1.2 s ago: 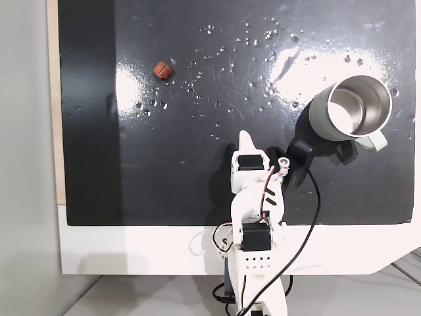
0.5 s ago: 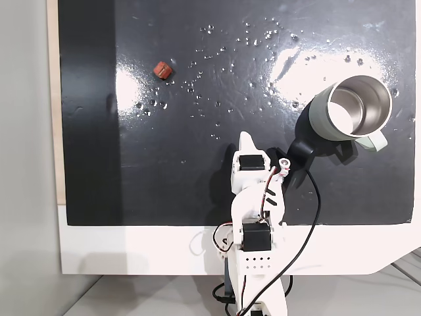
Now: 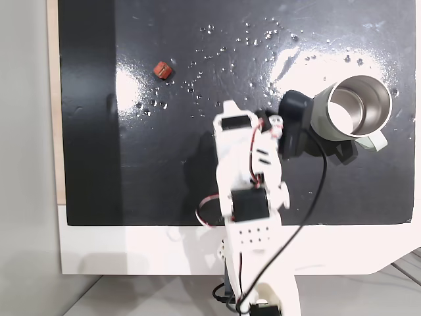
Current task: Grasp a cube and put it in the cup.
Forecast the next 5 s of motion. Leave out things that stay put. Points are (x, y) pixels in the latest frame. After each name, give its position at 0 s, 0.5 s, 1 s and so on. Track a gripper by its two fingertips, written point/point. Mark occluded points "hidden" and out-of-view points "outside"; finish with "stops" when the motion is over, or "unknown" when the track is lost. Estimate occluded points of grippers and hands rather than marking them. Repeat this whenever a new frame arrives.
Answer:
gripper: (228, 103)/(228, 103) (197, 73)/(197, 73) (183, 67)/(183, 67) (178, 63)/(178, 63) (176, 68)/(168, 37) (170, 79)/(160, 50) (173, 82)/(164, 55) (173, 81)/(167, 65) (173, 79)/(170, 73) (174, 55)/(172, 47) (209, 39)/(209, 30)

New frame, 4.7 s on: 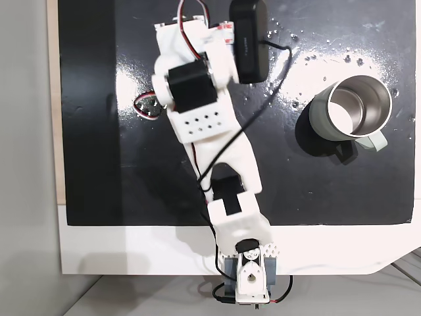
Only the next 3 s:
small red cube: hidden (264, 50) (325, 92) (371, 120) (375, 112) (362, 103) (345, 106)
gripper: (185, 41)/(184, 32) (229, 46)/(229, 37) (347, 99)/(352, 92) (378, 143)/(383, 138) (379, 118)/(384, 112) (379, 109)/(383, 103) (378, 110)/(401, 75)

